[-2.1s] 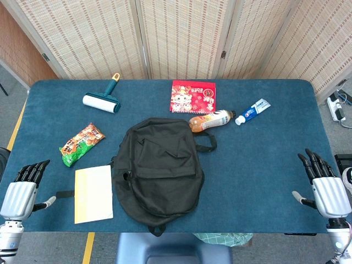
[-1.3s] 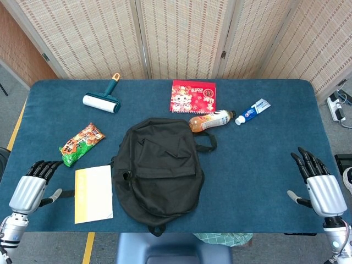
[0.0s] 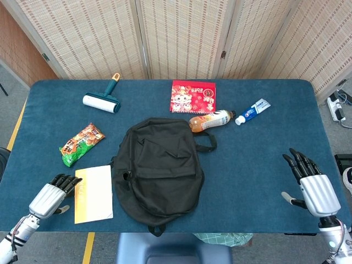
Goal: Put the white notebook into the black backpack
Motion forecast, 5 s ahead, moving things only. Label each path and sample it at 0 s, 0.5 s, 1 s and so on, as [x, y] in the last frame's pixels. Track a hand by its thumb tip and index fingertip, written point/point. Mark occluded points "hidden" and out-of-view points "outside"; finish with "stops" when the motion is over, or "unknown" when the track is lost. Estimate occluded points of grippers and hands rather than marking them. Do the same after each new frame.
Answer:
white notebook with yellow spine: [93, 194] [93, 194] [93, 194] [93, 194] [95, 194] [99, 192] [102, 189] stops
left robot hand: [69, 207]/[82, 179] [67, 205]/[79, 180] [67, 206]/[78, 184] [70, 206]/[82, 184] [75, 205]/[87, 183] [81, 203]/[93, 182] [86, 201]/[98, 180] [89, 198]/[101, 178] [91, 200]/[102, 185] [91, 199]/[98, 190] [89, 198]/[93, 191]

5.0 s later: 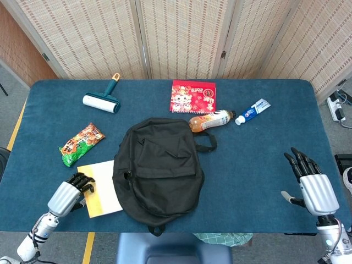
white notebook with yellow spine: [101, 188] [93, 182] [89, 180] [87, 178] [86, 177] [86, 178] [86, 178] [87, 178] [88, 179] [99, 182] [120, 190]
left robot hand: [89, 198]/[93, 191] [76, 193]/[81, 183] [70, 185]/[74, 177] [68, 185]/[72, 175] [67, 184]/[71, 174] [67, 185]/[72, 175] [67, 185]/[73, 175] [68, 185]/[73, 176] [69, 186]/[75, 176] [78, 189]/[84, 178] [100, 194]/[108, 183]
right robot hand: [282, 192]/[284, 153] [273, 194]/[272, 155] [252, 201]/[243, 163] [213, 220]/[192, 187] [186, 221]/[164, 192] [176, 213]/[157, 187] [177, 205]/[160, 183] [177, 198]/[163, 182] [170, 185]/[165, 178] [168, 167]/[164, 159] [161, 152]/[159, 145]

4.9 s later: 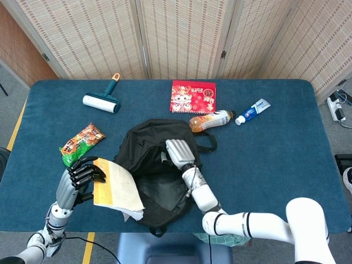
white notebook with yellow spine: [117, 188] [134, 198] [149, 198] [156, 194] [153, 183] [155, 177] [157, 178] [154, 174] stops
left robot hand: [97, 193]/[105, 182] [113, 201]/[122, 191] [132, 199]/[140, 191] [139, 193]/[147, 187] [135, 182]/[140, 177] [138, 174]/[141, 168] [144, 185]/[149, 180] [141, 184]/[147, 176] [140, 183]/[147, 173] [142, 182]/[151, 170] [137, 184]/[147, 162]
right robot hand: [162, 153]/[160, 146] [156, 148]/[155, 141] [155, 147]/[154, 139] [154, 146]/[153, 138] [155, 146]/[153, 138] [153, 146]/[152, 137] [154, 147]/[152, 139] [155, 147]/[154, 139] [154, 149]/[153, 141] [154, 149]/[152, 141] [157, 147]/[155, 139]

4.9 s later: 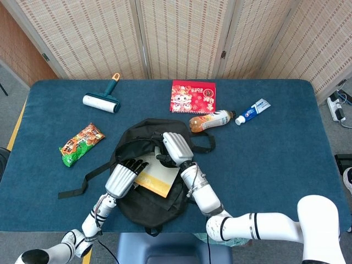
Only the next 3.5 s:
left robot hand: [137, 184]/[149, 163] [133, 185]/[141, 159] [127, 186]/[130, 160] [109, 180]/[107, 152] [101, 178]/[98, 149] [87, 175]/[83, 146] [68, 178]/[63, 149] [58, 188]/[51, 158]
right robot hand: [157, 147]/[155, 139] [158, 147]/[155, 139] [158, 148]/[156, 140] [158, 158]/[153, 147] [172, 192]/[160, 154] [202, 185]/[191, 146] [257, 173]/[253, 141] [289, 183]/[291, 150]

